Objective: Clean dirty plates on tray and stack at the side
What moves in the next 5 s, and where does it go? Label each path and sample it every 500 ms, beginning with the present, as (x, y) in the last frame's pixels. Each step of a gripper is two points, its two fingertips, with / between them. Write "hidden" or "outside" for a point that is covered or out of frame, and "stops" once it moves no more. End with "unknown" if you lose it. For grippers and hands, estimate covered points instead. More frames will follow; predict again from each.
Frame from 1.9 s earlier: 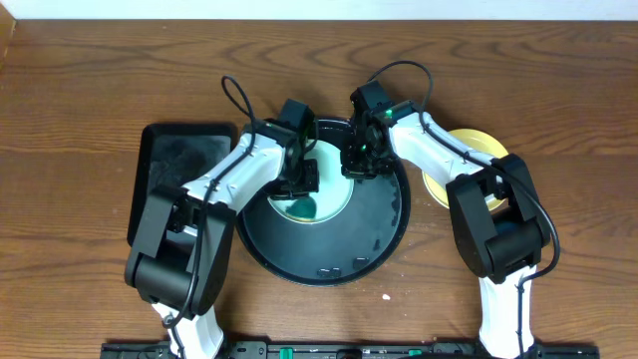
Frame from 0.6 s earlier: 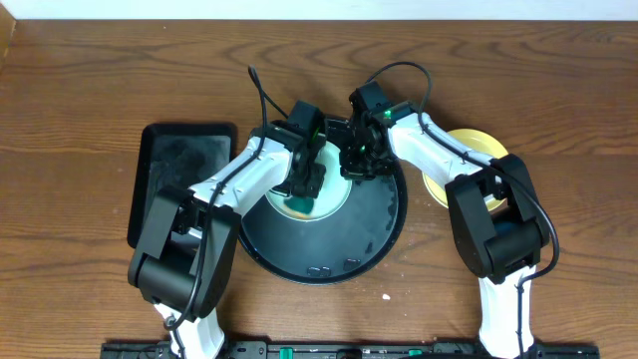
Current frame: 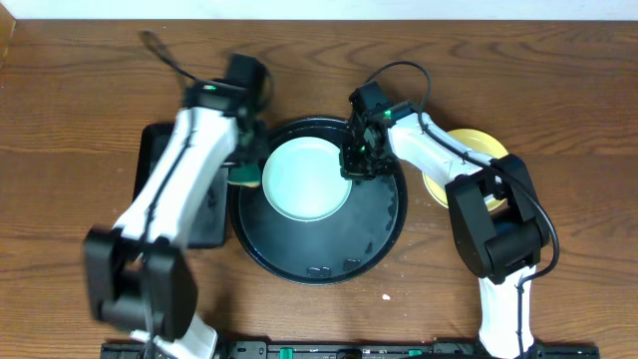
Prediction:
pale green plate: (307, 178) (318, 169) (321, 151) (328, 156) (316, 174) (334, 157) (417, 152) (471, 168) stops
green and yellow sponge: (245, 167) (188, 163) (182, 163) (182, 163) (182, 163) (182, 164) (182, 166) (182, 169) (180, 175) (198, 194) (195, 192)
robot's left gripper: (240, 155)/(242, 155) (177, 150)/(180, 148) (172, 150)/(174, 149) (172, 150)/(174, 149) (172, 151)/(174, 149) (172, 152)/(174, 151) (172, 155)/(175, 153) (173, 156)/(175, 155) (174, 166)/(177, 165) (190, 195)/(207, 190) (149, 164)/(189, 153)
robot's right gripper: (348, 176)/(348, 176) (359, 154)/(359, 154) (357, 150)/(357, 150) (350, 145)/(350, 145) (351, 159)/(351, 159) (373, 144)/(373, 144) (489, 142)/(489, 142) (515, 179)/(517, 180) (483, 157)/(523, 169) (465, 148)/(510, 157) (470, 136)/(521, 146)

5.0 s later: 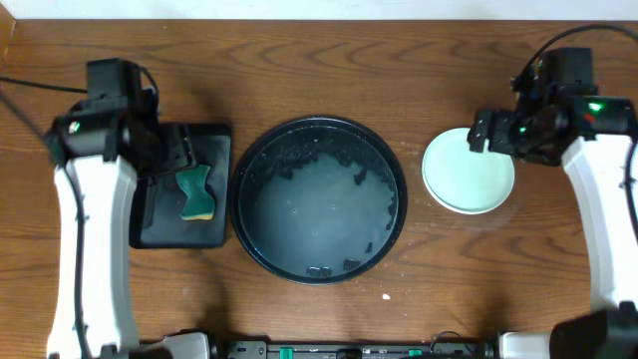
robot's left gripper: (149, 164)/(189, 153) (135, 162)/(178, 150) (135, 163)/(178, 151) (135, 163)/(178, 151) (135, 163)/(178, 151) (135, 163)/(178, 151) (131, 147)/(176, 136) (159, 177)/(202, 172) (175, 205)/(215, 203) stops
robot's right gripper: (470, 136)/(521, 146) (523, 143)/(596, 149) (547, 149)/(628, 154) (474, 192)/(531, 188) (463, 205)/(517, 201) stops

